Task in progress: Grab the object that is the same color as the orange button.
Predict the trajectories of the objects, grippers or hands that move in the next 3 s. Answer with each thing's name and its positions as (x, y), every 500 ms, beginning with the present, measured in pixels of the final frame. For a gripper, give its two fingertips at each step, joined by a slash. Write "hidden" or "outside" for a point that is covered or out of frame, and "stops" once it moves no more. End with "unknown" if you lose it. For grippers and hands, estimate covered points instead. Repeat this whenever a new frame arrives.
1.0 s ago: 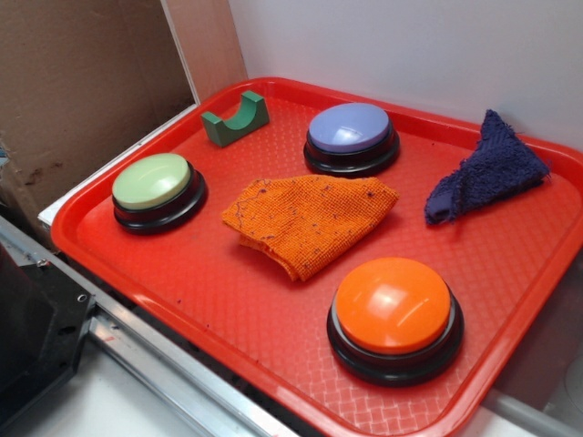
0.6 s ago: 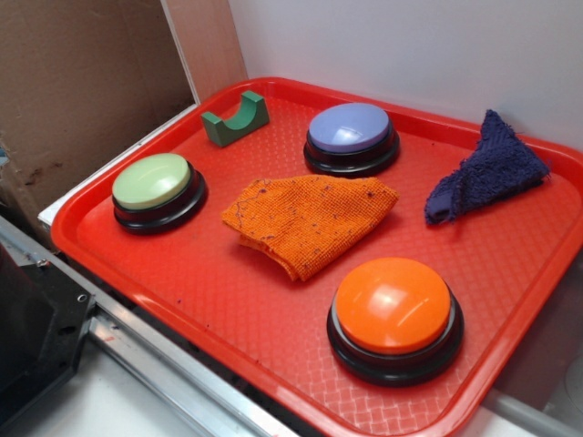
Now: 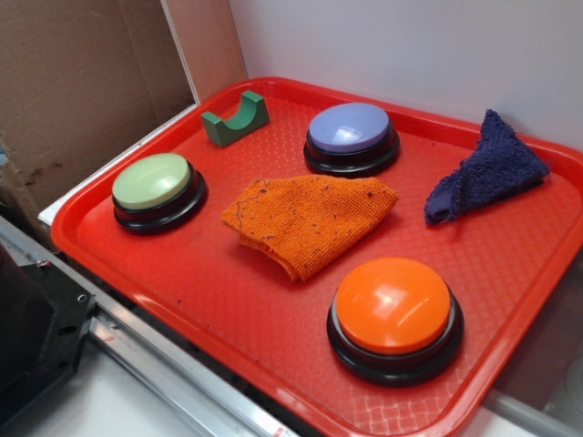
orange cloth: (309, 221) (309, 221) (309, 221) (309, 222) (309, 224) (295, 216) (281, 208)
robot's right gripper: outside (263, 106)/(298, 141) (287, 154)/(318, 187) (294, 186)/(323, 222) (282, 211)/(309, 241) (283, 235)/(296, 248) (250, 206)/(261, 214)

